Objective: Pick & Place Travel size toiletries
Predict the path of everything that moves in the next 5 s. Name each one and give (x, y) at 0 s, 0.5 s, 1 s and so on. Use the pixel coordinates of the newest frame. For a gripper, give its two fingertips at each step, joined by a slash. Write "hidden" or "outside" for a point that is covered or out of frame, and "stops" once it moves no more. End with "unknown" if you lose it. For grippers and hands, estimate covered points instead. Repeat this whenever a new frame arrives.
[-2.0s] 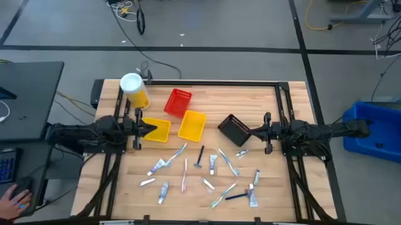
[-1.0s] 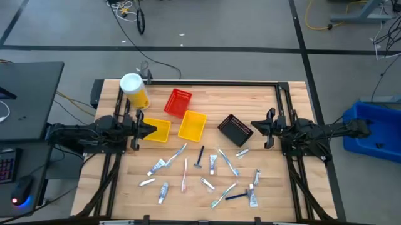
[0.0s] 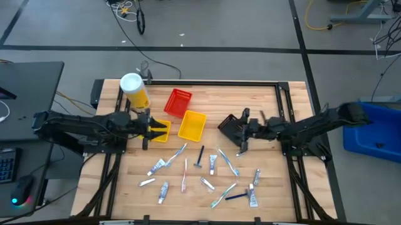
small toothpaste tube: (157, 166) (157, 166) (157, 166) (157, 166) (157, 167) (156, 163) (154, 141) (154, 128) hidden hidden hidden
robot's left gripper: (167, 128)/(167, 133) (166, 150)/(166, 155) (154, 166)/(155, 171) (153, 167)/(156, 174) (152, 167)/(154, 171) (156, 163)/(157, 166) (153, 140)/(154, 142) (151, 128)/(152, 130) (152, 128)/(154, 131) (151, 130)/(154, 135) (164, 131)/(166, 136)
robot's right gripper: (223, 131)/(224, 123) (216, 138)/(217, 129) (216, 140)/(216, 134) (216, 140)/(216, 134) (216, 140)/(216, 134) (216, 140)/(216, 134) (216, 140)/(216, 134) (216, 140)/(216, 133) (216, 139)/(216, 133) (216, 139)/(216, 133) (216, 131)/(217, 126)

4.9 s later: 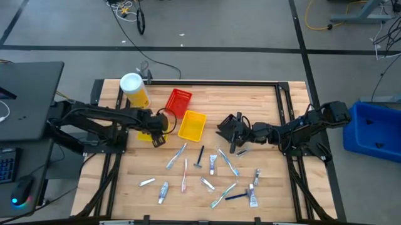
light blue wrapped toothbrush: (177, 156) (177, 156) (177, 156) (176, 155) hidden hidden hidden (181, 96) (181, 99) stops
robot's left gripper: (159, 128)/(162, 133) (176, 147)/(178, 151) (178, 153)/(179, 158) (178, 156)/(179, 157) (176, 150)/(177, 151) (169, 119)/(170, 121) (179, 94)/(180, 95) (178, 97)/(179, 98) (179, 99)/(181, 101) (178, 99)/(181, 102) (175, 102)/(178, 106)

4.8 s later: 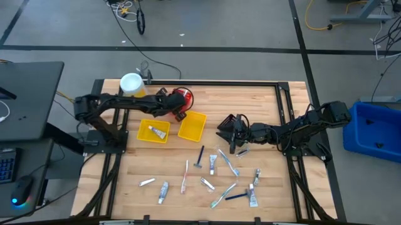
robot's left gripper: (176, 101)/(179, 105) (172, 105)/(174, 109) (169, 123)/(170, 127) (172, 131)/(172, 135) (172, 130)/(172, 134) (171, 128)/(172, 132) stops
robot's right gripper: (216, 133)/(217, 128) (216, 135)/(217, 127) (215, 138)/(216, 131) (212, 145)/(211, 137) (224, 161)/(223, 153) (239, 166)/(238, 159) (243, 162)/(242, 155) (242, 158)/(241, 149) (243, 157)/(243, 149) (240, 157)/(240, 154) (212, 144)/(212, 141)

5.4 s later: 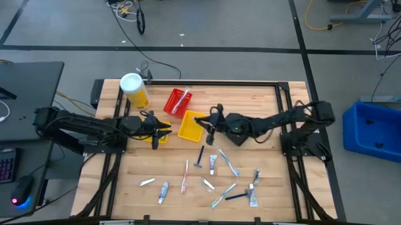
robot's right gripper: (196, 122)/(197, 119) (194, 119)/(195, 117) (197, 120)/(197, 118) (197, 123)/(199, 117) (196, 130)/(197, 121) (204, 146)/(205, 139) (207, 156)/(207, 149) (208, 161)/(208, 154) (212, 168)/(209, 159) (212, 171)/(209, 161) (207, 178)/(205, 169)

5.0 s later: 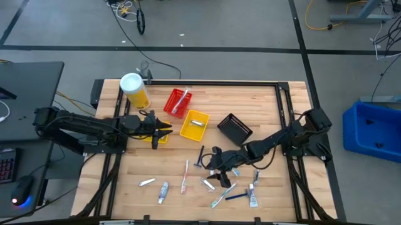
robot's right gripper: (207, 178)/(205, 169) (203, 165)/(202, 156) (201, 160)/(198, 152) (201, 163)/(197, 156) (204, 168)/(200, 162) (198, 165)/(195, 159) (203, 161)/(200, 155) (205, 161)/(203, 158) (201, 160)/(200, 158) (218, 136)/(218, 134) (234, 128)/(235, 127)

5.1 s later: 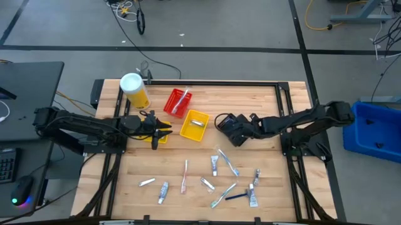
small toothpaste tube: (164, 193) (164, 193) (164, 193) (164, 193) (164, 193) (164, 193) (164, 193) (163, 192) (162, 187) (170, 176) (176, 165)
robot's left gripper: (172, 127)/(173, 131) (172, 126)/(173, 131) (172, 126)/(173, 131) (172, 128)/(173, 133) (174, 140)/(173, 145) (179, 161)/(179, 164) (168, 184)/(170, 188) (160, 191)/(164, 195) (162, 187)/(164, 189) (174, 177)/(175, 179) (179, 158)/(180, 160)
robot's right gripper: (235, 129)/(236, 127) (234, 132)/(237, 128) (223, 137)/(225, 130) (215, 145)/(215, 139) (214, 148)/(215, 139) stops

